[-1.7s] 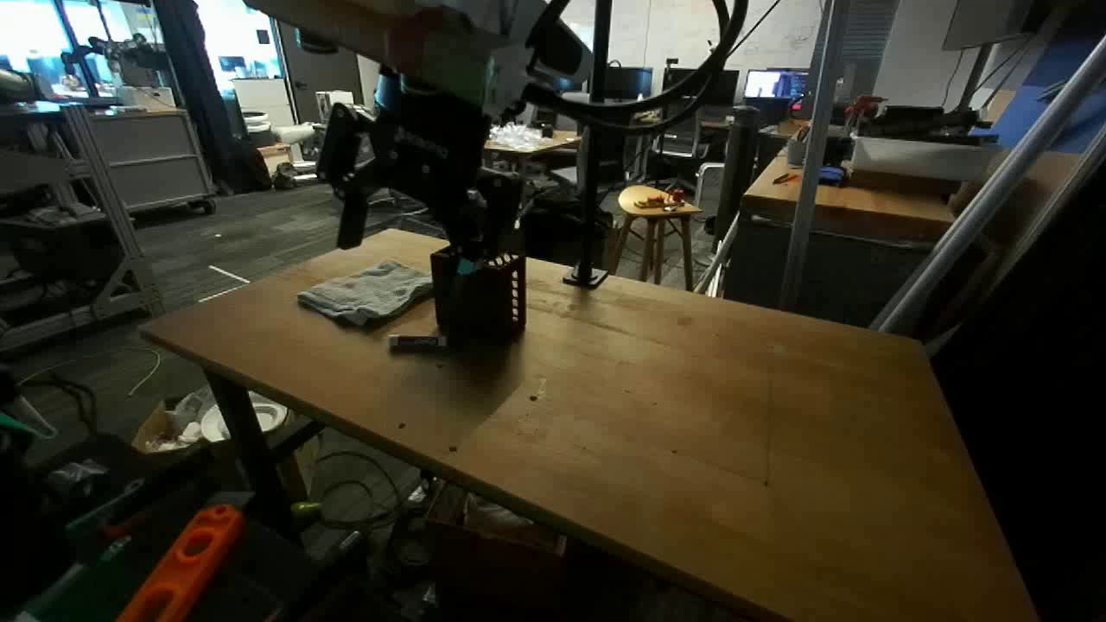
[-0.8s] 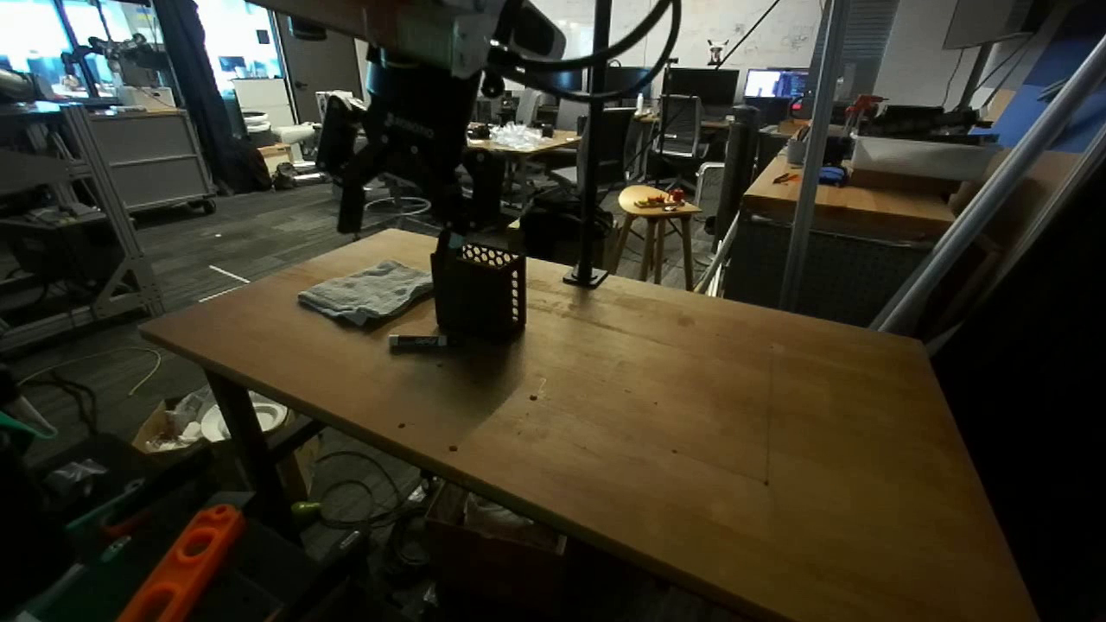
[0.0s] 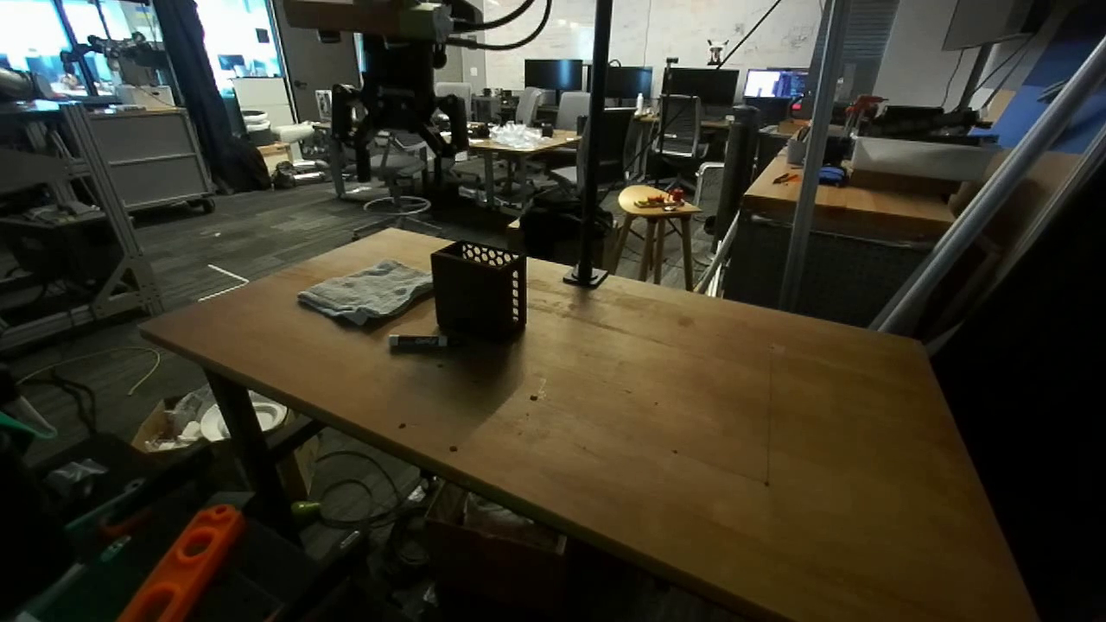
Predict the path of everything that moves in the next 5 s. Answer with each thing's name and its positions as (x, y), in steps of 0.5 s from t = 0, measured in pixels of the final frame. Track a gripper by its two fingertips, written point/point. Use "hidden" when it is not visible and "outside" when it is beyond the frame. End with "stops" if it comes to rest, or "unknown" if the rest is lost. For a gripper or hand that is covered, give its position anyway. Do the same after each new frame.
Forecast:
light blue cloth: (366, 294) (366, 294) (366, 294) (366, 294) (366, 294) (366, 294) (365, 294) (363, 294) (366, 292) (378, 286) (389, 281)
gripper: (439, 191)/(369, 184) (441, 178)/(381, 176) (433, 181)/(379, 181) (432, 185)/(382, 189) (421, 228)/(374, 231) (412, 269)/(367, 269) (405, 294)/(360, 292) (389, 299)/(358, 297) (378, 295)/(373, 295) (386, 292)/(381, 292) (393, 268)/(389, 268)

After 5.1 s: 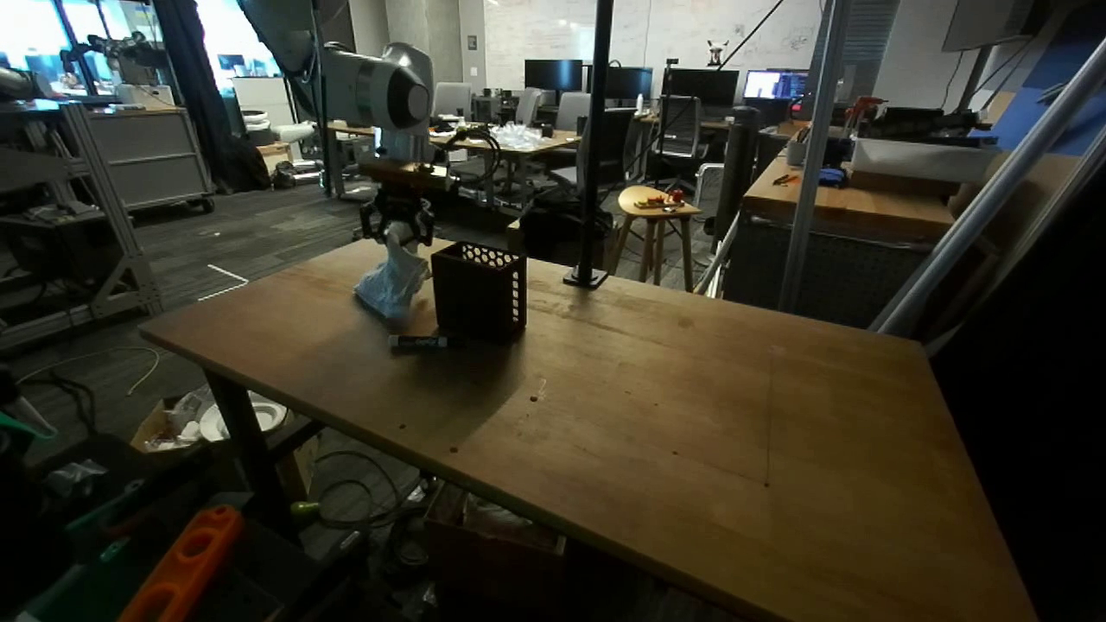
light blue cloth: (392, 280) (414, 265) (436, 250) (457, 238) (467, 254) (464, 266) (454, 272) (448, 273) stops
gripper: (398, 260)/(394, 260) (426, 218)/(421, 216) (444, 197)/(439, 196) (466, 228)/(462, 227) (483, 242)/(479, 241) (485, 270)/(480, 268) (462, 279)/(457, 278) (455, 282)/(451, 280) (463, 288)/(438, 280) (459, 266)/(436, 261) (449, 249)/(431, 246)

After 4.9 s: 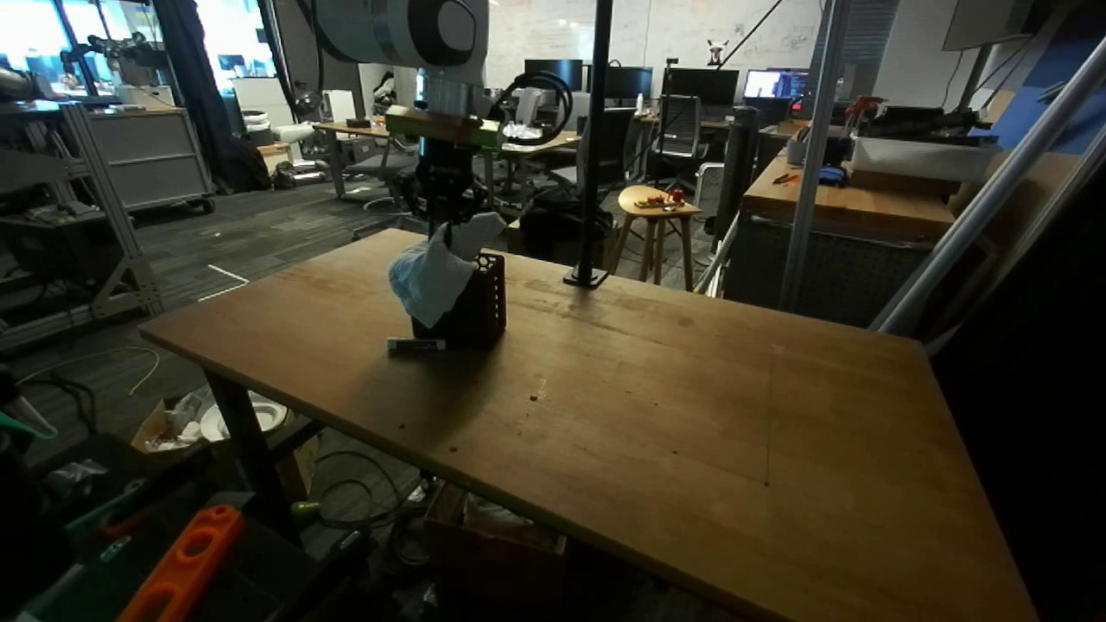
black perforated basket: (458, 299) (458, 299) (458, 299) (458, 299) (458, 299) (458, 299) (453, 300) (446, 302) (433, 305) (437, 304) (446, 301)
marker with black cap: (425, 346) (425, 346) (425, 346) (425, 346) (425, 346) (425, 346) (425, 346) (424, 348) (421, 355) (416, 366) (416, 366)
gripper: (448, 249)/(434, 247) (456, 252)/(407, 246) (463, 237)/(413, 234) (457, 205)/(443, 205) (461, 200)/(455, 200) (453, 240)/(448, 240) (447, 276)/(442, 275) (443, 294)/(438, 293) (423, 327)/(417, 325) (427, 324)/(422, 322) (450, 276)/(445, 275)

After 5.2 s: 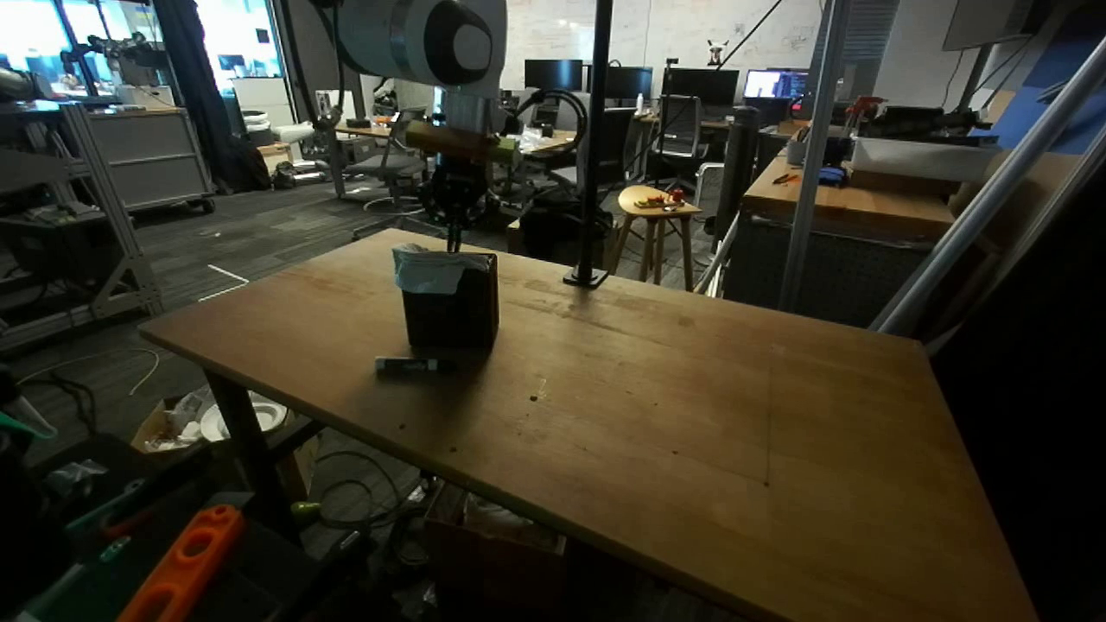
gripper: (457, 255)/(451, 254) (449, 244)/(443, 244) (410, 239)/(404, 238) (376, 228)/(370, 229) (370, 232)/(363, 233) (366, 234)/(360, 236) (392, 240)/(378, 245) (402, 239)/(380, 247) (407, 243)/(387, 251) (414, 247)/(392, 255) (410, 253)/(404, 256)

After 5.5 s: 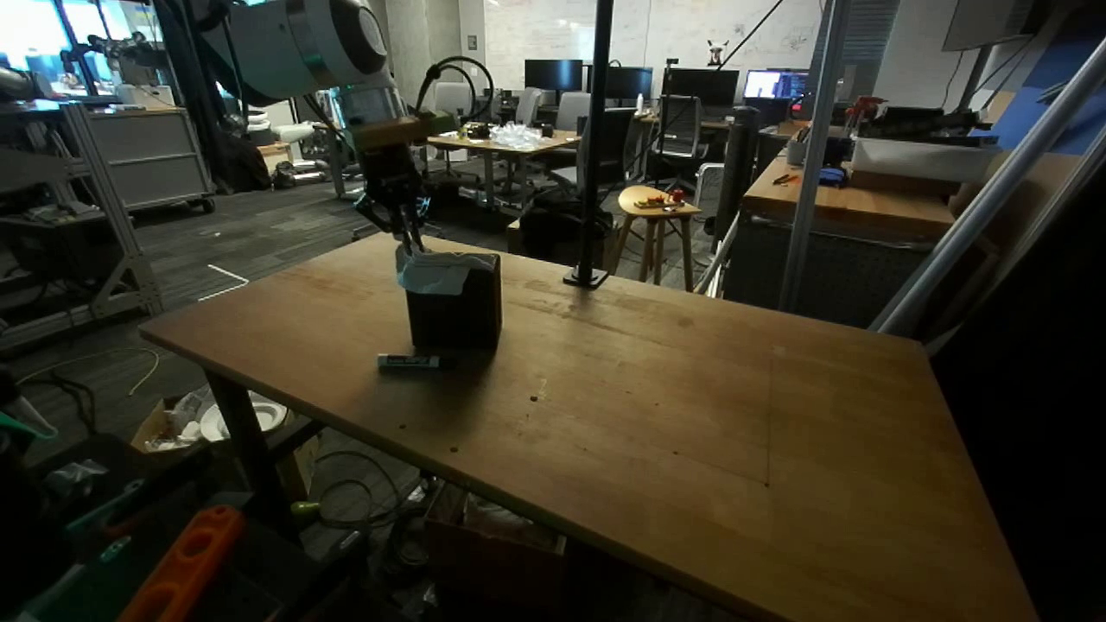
gripper: (420, 253)/(413, 255) (446, 255)/(439, 257) (438, 265)/(431, 267) (443, 280)/(435, 281) (448, 285)/(441, 285) (463, 275)/(456, 275) (468, 288)/(462, 287) (457, 305)/(451, 305) (441, 321)/(435, 320) (436, 323)/(430, 321) (433, 310)/(426, 308)

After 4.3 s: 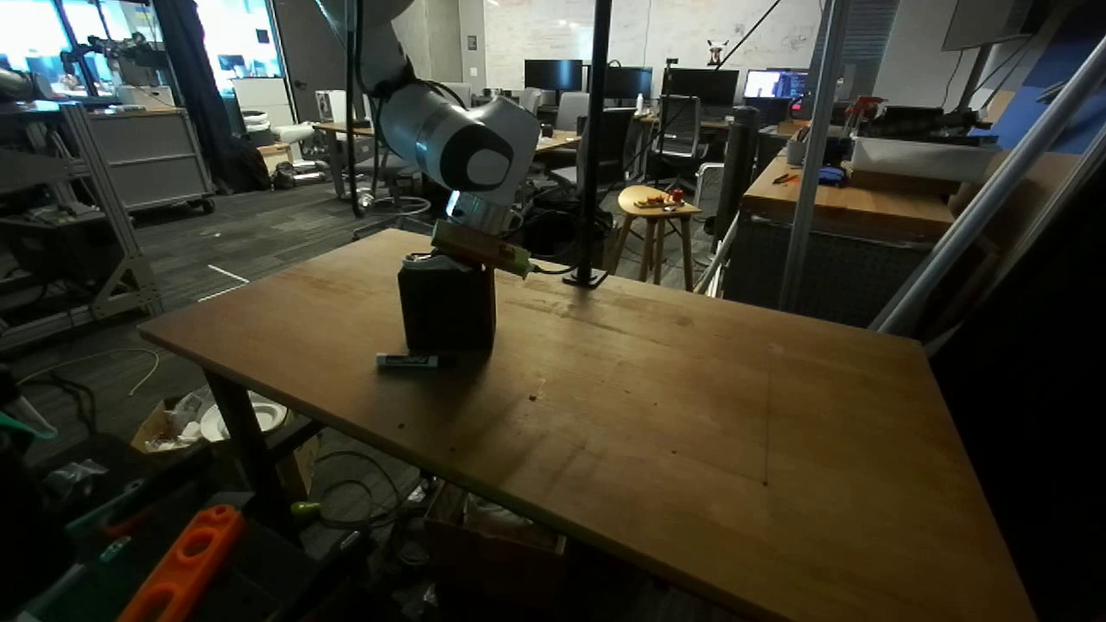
gripper: (437, 323)/(430, 321) (436, 319)/(428, 317) (434, 282)/(412, 278) (420, 253)/(404, 251) (404, 247)/(383, 245) (397, 240)/(369, 240) (389, 236)/(360, 241) (390, 249)/(363, 255) (403, 254)/(378, 260) (406, 265)/(385, 271) (402, 268)/(395, 270)

